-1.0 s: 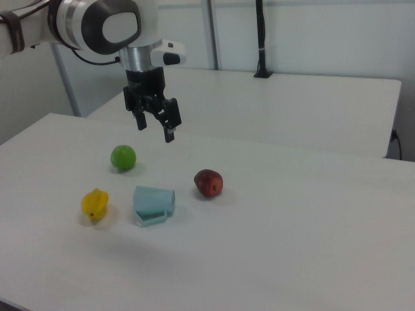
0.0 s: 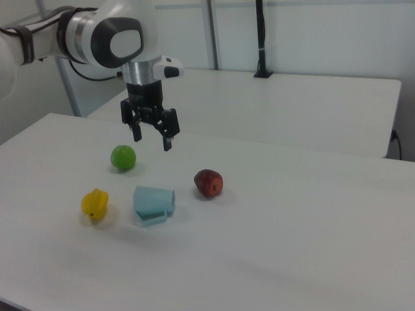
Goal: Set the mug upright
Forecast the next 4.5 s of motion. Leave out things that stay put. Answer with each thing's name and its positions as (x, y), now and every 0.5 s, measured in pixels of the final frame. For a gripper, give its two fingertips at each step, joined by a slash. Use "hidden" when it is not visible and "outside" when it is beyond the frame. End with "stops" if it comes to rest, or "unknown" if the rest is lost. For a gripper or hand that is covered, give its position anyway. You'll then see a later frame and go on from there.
light blue mug: (154, 203) (154, 203) (154, 203) (154, 203) (154, 203) (150, 191) (145, 177) (151, 180) (157, 183) (158, 182)
robot gripper: (137, 141)/(167, 150) (144, 156)/(174, 155) (142, 170)/(170, 166) (139, 185)/(165, 177) (135, 199)/(159, 189) (144, 188)/(159, 183) (153, 174)/(158, 176) (154, 176)/(165, 180) (156, 178)/(172, 184) (153, 151)/(178, 160)

